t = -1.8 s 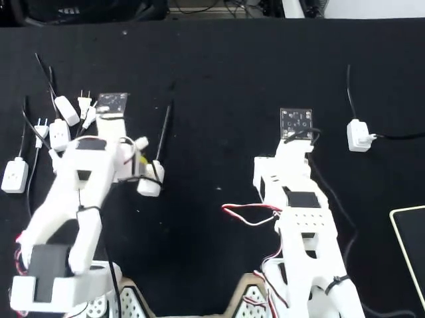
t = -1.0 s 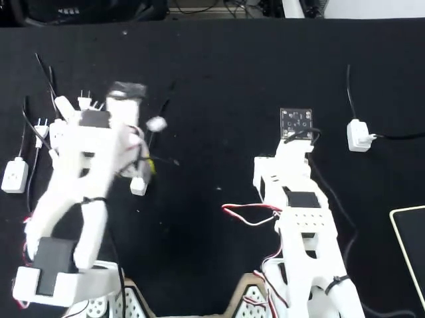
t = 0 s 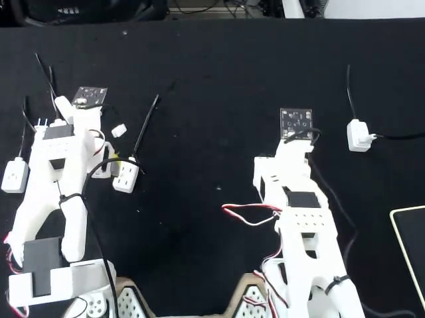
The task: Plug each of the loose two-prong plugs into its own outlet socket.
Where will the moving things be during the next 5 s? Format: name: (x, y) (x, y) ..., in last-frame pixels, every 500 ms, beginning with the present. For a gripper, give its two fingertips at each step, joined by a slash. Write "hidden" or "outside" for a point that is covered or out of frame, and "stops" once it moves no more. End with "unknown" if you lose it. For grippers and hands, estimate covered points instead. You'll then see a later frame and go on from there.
white outlet socket with black cord: (127, 174) (141, 176) (155, 178) (167, 180) (173, 184) (180, 188) stops
left gripper: (121, 160)/(116, 171) (130, 156)/(125, 165) (138, 152)/(134, 160) (146, 148)/(140, 156) (148, 145)/(136, 159) (150, 142)/(131, 162) (135, 142)/(114, 163) (94, 147)/(77, 162) (52, 152)/(41, 161) (61, 155)/(49, 163) (57, 158)/(49, 165)

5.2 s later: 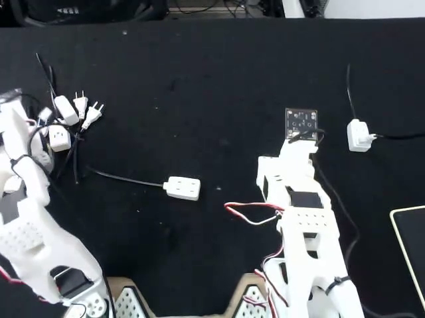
white two-prong plug with black cord: hidden (69, 169) (145, 181) (212, 196) (227, 199) (227, 199) hidden hidden hidden hidden (226, 207)
left gripper: (48, 159)/(44, 165) (74, 152)/(66, 165) (161, 170)/(149, 179) (218, 187)/(208, 195) (213, 180)/(197, 190) (150, 177)/(141, 185) (135, 175)/(129, 183) stops
right gripper: (289, 169)/(284, 176) (295, 167)/(290, 174) (329, 172)/(324, 178) (340, 191)/(335, 197) (327, 190)/(325, 198) (268, 195)/(278, 200) (234, 200)/(249, 204) (228, 198)/(239, 205) (228, 202)/(236, 207) (228, 202)/(233, 208) (227, 203)/(230, 210)

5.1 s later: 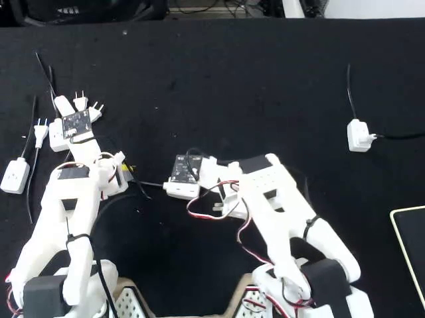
white two-prong plug with black cord: (226, 207) (224, 205) (219, 189) hidden hidden hidden (165, 198) stops
left gripper: (134, 174)/(129, 183) (127, 174)/(123, 182) (127, 174)/(123, 182) (130, 171)/(126, 179) (144, 167)/(139, 176) (155, 170)/(151, 179) (158, 169)/(155, 179) (158, 169)/(155, 179) (157, 169)/(154, 179) (150, 163)/(147, 173) (168, 169)/(164, 179)
right gripper: (226, 203)/(230, 211) (225, 201)/(228, 209) (224, 187)/(222, 195) (185, 191)/(181, 198) (175, 196)/(171, 203) stops

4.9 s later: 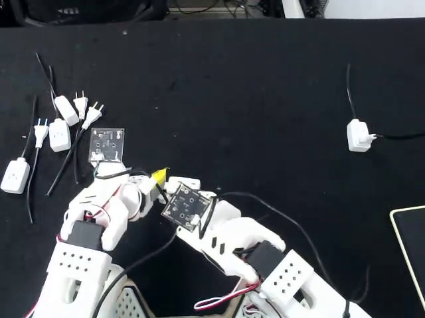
white two-prong plug with black cord: (167, 198) (169, 199) (172, 202) stops

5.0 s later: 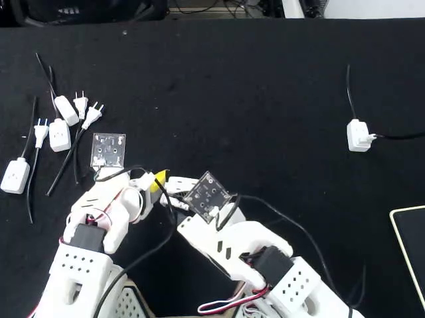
white two-prong plug with black cord: (175, 202) (180, 191) (184, 182) (184, 185) hidden hidden hidden hidden hidden (205, 184) (207, 179)
left gripper: (168, 170)/(164, 180) (150, 160)/(147, 171) (134, 153)/(132, 166) (129, 159)/(126, 173) (135, 172)/(131, 181) (141, 182)/(138, 192) (140, 192)/(137, 202) (137, 207)/(133, 216) (137, 205)/(132, 214) stops
right gripper: (181, 199)/(176, 208) (186, 189)/(181, 197) (190, 181)/(185, 189) (192, 185)/(188, 193) (203, 185)/(199, 192) (210, 179)/(205, 186) (212, 177)/(207, 184) (208, 178)/(203, 184) (208, 178)/(203, 184) (207, 178)/(202, 184) (209, 173)/(204, 180)

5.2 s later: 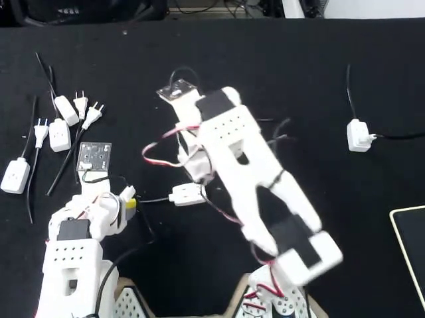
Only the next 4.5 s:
white two-prong plug with black cord: (208, 177) hidden (243, 172) (243, 171) (243, 171) (241, 168) (232, 160) (177, 180) (161, 193) hidden
left gripper: (136, 203)/(131, 213) (136, 203)/(131, 213) (136, 202)/(131, 212) (136, 202)/(131, 212) (136, 202)/(131, 212) (136, 199)/(131, 210) (134, 188)/(130, 200) (139, 158)/(136, 172) (146, 159)/(143, 170) (154, 165)/(150, 175)
right gripper: (210, 172)/(205, 178) (252, 168)/(248, 175) (250, 170)/(246, 178) (249, 169)/(245, 176) (248, 169)/(244, 176) (247, 166)/(243, 173) (239, 159)/(234, 167) (185, 180)/(180, 187) (168, 192)/(164, 200) (171, 196)/(167, 204)

